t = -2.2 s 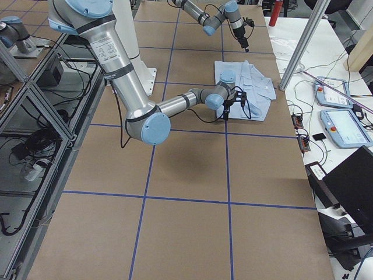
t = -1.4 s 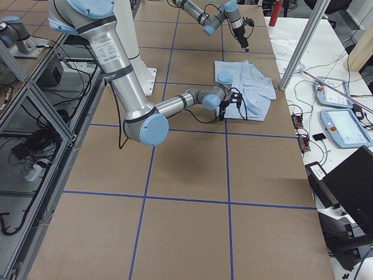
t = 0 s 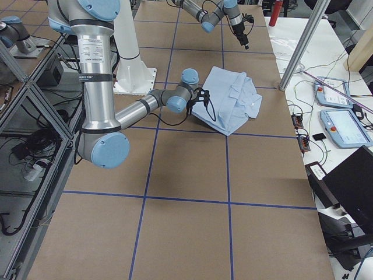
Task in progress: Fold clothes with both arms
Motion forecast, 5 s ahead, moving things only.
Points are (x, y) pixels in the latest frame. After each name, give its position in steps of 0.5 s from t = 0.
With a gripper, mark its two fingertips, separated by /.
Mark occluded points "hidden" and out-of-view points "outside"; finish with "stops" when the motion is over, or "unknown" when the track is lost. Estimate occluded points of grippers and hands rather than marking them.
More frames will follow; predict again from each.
light blue shirt: (227, 100) (213, 101) (199, 103) (188, 104) (188, 104) (188, 104) (188, 104) (188, 104) (188, 104) (190, 103) (193, 101)
robot's left gripper: (243, 46)/(247, 49) (240, 46)/(244, 49) (235, 47)/(239, 50) (222, 56)/(225, 60) (202, 69)/(205, 73) (200, 73)/(203, 77) (202, 72)/(205, 76) (203, 73)/(205, 76) (203, 74)/(205, 77) (203, 75)/(205, 77) (206, 75)/(206, 75)
robot's right gripper: (190, 113)/(190, 113) (157, 102)/(157, 102) (143, 96)/(143, 98) (153, 89)/(153, 101) (167, 83)/(166, 96) (171, 82)/(169, 95) (171, 82)/(170, 95) (171, 82)/(170, 95) (172, 82)/(171, 96) (173, 82)/(172, 96) (175, 83)/(174, 96)

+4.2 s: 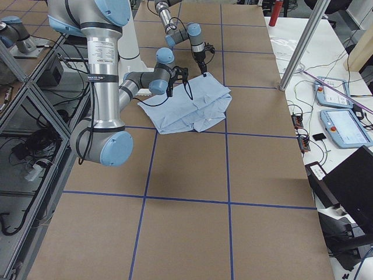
light blue shirt: (188, 104) (191, 102) (195, 100) (203, 95) (212, 92) (216, 91) stops
robot's left gripper: (203, 74)/(205, 77) (204, 75)/(205, 77) (209, 73)/(209, 73) (227, 65)/(227, 65) (244, 69)/(244, 69) (248, 68)/(248, 68) (246, 61)/(250, 63) (232, 49)/(235, 51) (221, 40)/(224, 43) (220, 41)/(223, 44) (220, 43)/(222, 46)
robot's right gripper: (172, 82)/(171, 96) (174, 83)/(172, 96) (176, 83)/(174, 96) (181, 83)/(179, 97) (185, 82)/(183, 96) (187, 83)/(185, 97) (189, 83)/(188, 97) (191, 79)/(191, 91) (187, 79)/(190, 88) (185, 82)/(189, 90) (184, 87)/(188, 94)

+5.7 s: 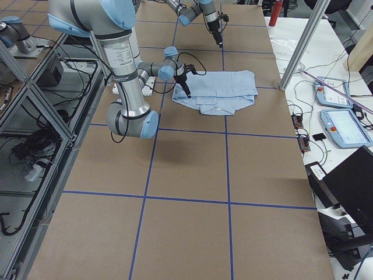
robot's left gripper: (218, 45)/(221, 48) (217, 47)/(220, 50) (216, 48)/(219, 51) (216, 49)/(219, 52) (216, 49)/(219, 52) (213, 52)/(215, 55) (198, 60)/(200, 63) (181, 66)/(183, 71) (178, 68)/(180, 74) stops
robot's right gripper: (185, 91)/(189, 98) (188, 95)/(192, 102) (185, 105)/(190, 113) (185, 106)/(190, 113) (201, 91)/(206, 98) (204, 87)/(209, 96) (200, 86)/(203, 96) (196, 86)/(197, 97) stops

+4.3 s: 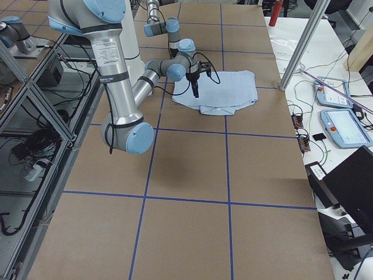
robot's right gripper: (196, 86)/(197, 97) (196, 86)/(197, 97) (196, 86)/(197, 97) (196, 86)/(197, 97) (195, 86)/(197, 97) (186, 84)/(184, 95) (180, 89)/(173, 98) (179, 91)/(171, 98) (178, 93)/(170, 101) (178, 95)/(170, 102) (177, 96)/(170, 102)

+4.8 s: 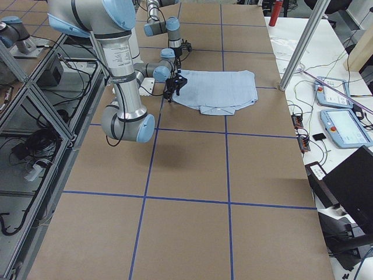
light blue shirt: (216, 92) (216, 92) (216, 92) (216, 92) (216, 91) (216, 91) (210, 90) (205, 90) (203, 89) (205, 90) (208, 90)
robot's left gripper: (179, 73)/(179, 73) (180, 73)/(180, 73) (180, 73)/(180, 73) (180, 73)/(180, 73) (180, 73)/(180, 73) (179, 71)/(179, 71) (177, 67)/(177, 67) (172, 63)/(172, 63) (169, 60)/(169, 60) (180, 60)/(180, 60) (198, 63)/(198, 63)
robot's right gripper: (178, 96)/(170, 102) (177, 97)/(170, 102) (176, 97)/(170, 102) (175, 98)/(173, 100) (175, 98)/(175, 98) (176, 94)/(176, 94) (174, 90)/(174, 90) (165, 82)/(165, 82) (164, 80)/(164, 80) (175, 83)/(175, 83) (191, 83)/(191, 83)

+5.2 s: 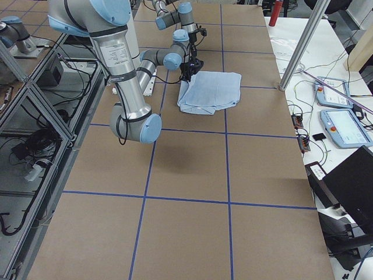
light blue shirt: (209, 90) (211, 90) (214, 90) (216, 90) stops
robot's left gripper: (203, 64)/(203, 64) (213, 63)/(213, 63) (221, 65)/(221, 65) (226, 64)/(226, 64) (228, 66)/(228, 66) (228, 66)/(228, 66) (229, 66)/(229, 67) (229, 66)/(229, 67) (229, 61)/(234, 63) (233, 48)/(237, 51) (233, 25)/(234, 29)
robot's right gripper: (197, 83)/(197, 84) (214, 85)/(213, 85) (223, 88)/(222, 88) (228, 90)/(228, 90) (229, 90)/(229, 90) (230, 90)/(230, 90) (233, 91)/(233, 91) (234, 90)/(233, 92) (236, 84)/(231, 93) (231, 78)/(227, 88) (236, 80)/(236, 91)

